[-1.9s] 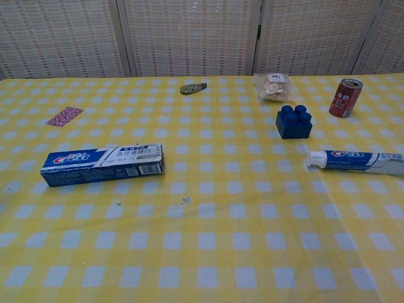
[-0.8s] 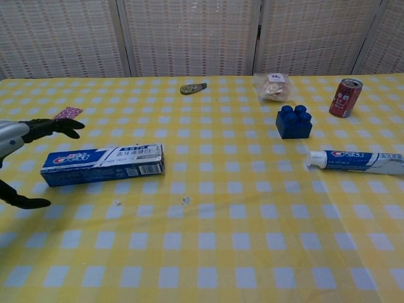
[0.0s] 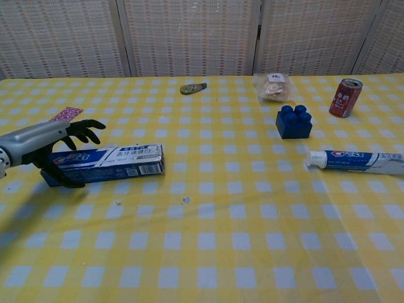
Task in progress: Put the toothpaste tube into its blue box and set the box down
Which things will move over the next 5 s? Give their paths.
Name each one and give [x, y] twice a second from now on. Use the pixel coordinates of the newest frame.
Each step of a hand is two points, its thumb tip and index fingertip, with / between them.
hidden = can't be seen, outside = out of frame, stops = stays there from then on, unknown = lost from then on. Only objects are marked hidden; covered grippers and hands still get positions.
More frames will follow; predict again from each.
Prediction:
blue toothpaste box: [104, 165] [105, 163] [105, 160] [91, 155] [61, 146] [41, 135] [36, 131] [32, 127] [32, 125] [34, 124] [45, 126]
toothpaste tube: [358, 162] [358, 162] [358, 162] [358, 162] [358, 162] [358, 162] [357, 163] [353, 158] [343, 145] [326, 118] [304, 69]
left robot hand: [85, 186]/[105, 127] [97, 175]/[109, 145] [101, 172]/[105, 143] [87, 168]/[91, 137] [55, 162]/[60, 125] [37, 153]/[42, 116] [31, 148]/[35, 111] [28, 145]/[32, 107] [28, 144]/[31, 105] [29, 143]/[32, 104] [38, 146]/[41, 105]
right robot hand: outside outside outside outside outside [403, 180]/[394, 146] [394, 177]/[384, 152] [386, 167]/[378, 150] [377, 142]/[371, 127] [365, 106]/[359, 90] [352, 58]/[345, 37]

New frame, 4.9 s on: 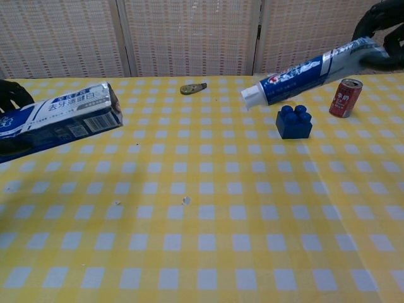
blue toothpaste box: [40, 124] [68, 132] [87, 126] [97, 121] [103, 123] [110, 125] [116, 126] [116, 126] [117, 121] [114, 119] [117, 124]
toothpaste tube: [313, 73] [270, 51] [253, 60] [242, 72] [227, 80] [205, 87] [183, 96] [166, 105] [151, 111] [146, 109] [147, 115]
left robot hand: [32, 145]/[35, 104] [61, 151]/[66, 109] [77, 149]/[82, 105] [87, 145]/[91, 101] [92, 147]/[97, 102] [98, 150]/[103, 104] [104, 152]/[108, 105] [104, 152]/[108, 105] [106, 146]/[109, 99] [103, 144]/[106, 99] [105, 149]/[108, 104]
right robot hand: [360, 61]/[353, 42] [319, 43]/[316, 20] [303, 53]/[299, 31] [291, 65]/[287, 43] [275, 72]/[271, 51] [251, 78]/[247, 57] [226, 86]/[221, 64] [214, 85]/[208, 64] [235, 48]/[217, 27] [293, 124]/[260, 63] [283, 157]/[248, 84]

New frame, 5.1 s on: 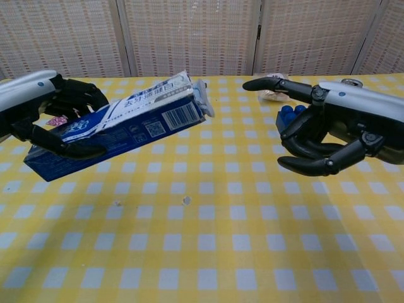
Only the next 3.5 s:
blue toothpaste box: [117, 126] [122, 124] [125, 121] [124, 121] [113, 141] [105, 163] [113, 181] [116, 185]
left robot hand: [106, 150]/[109, 105] [111, 150]/[114, 104] [112, 147]/[116, 100] [111, 147]/[115, 100] [102, 163]/[107, 120] [97, 181]/[103, 144] [101, 194]/[113, 162] [64, 183]/[86, 117]
right robot hand: [278, 160]/[243, 86] [257, 168]/[224, 95] [235, 176]/[208, 100] [232, 176]/[210, 99] [290, 167]/[256, 97] [370, 165]/[328, 102] [402, 167]/[386, 102] outside

